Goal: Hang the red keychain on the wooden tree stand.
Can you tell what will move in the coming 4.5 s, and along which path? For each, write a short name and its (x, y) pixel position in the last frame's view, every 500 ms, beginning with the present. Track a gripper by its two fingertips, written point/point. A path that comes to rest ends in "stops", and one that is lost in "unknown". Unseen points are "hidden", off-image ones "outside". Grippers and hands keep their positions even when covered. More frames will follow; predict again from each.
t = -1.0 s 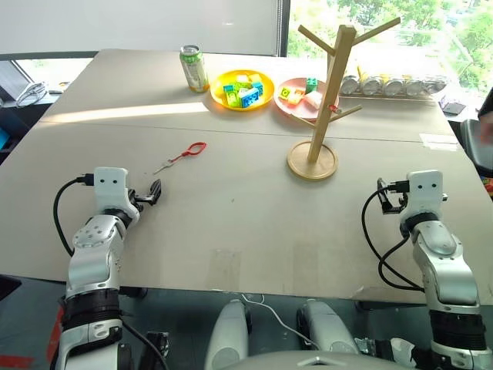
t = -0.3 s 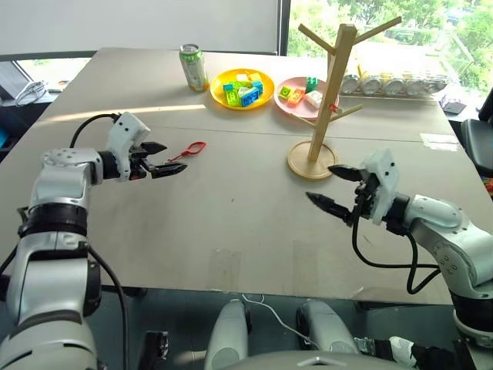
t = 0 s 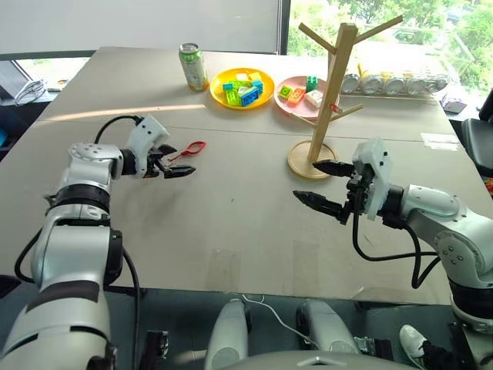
red keychain with key: (183, 155) (183, 155) (187, 153) (206, 128) (224, 103) (252, 92) (305, 119) (320, 124) (323, 125) (327, 126)
left gripper: (177, 150)/(196, 169) (176, 146)/(200, 162) (193, 151)/(196, 154) (209, 127)/(213, 132) (225, 104)/(229, 109) (249, 91)/(253, 97) (298, 121)/(301, 126) (314, 124)/(317, 130) (319, 123)/(321, 129) (323, 122)/(325, 127)
right gripper: (293, 192)/(312, 164) (290, 188)/(312, 162) (290, 183)/(312, 158) (295, 178)/(319, 152) (299, 172)/(325, 145) (309, 168)/(339, 142) (330, 163)/(365, 139) (337, 160)/(374, 138) (338, 158)/(376, 137) (340, 157)/(378, 137)

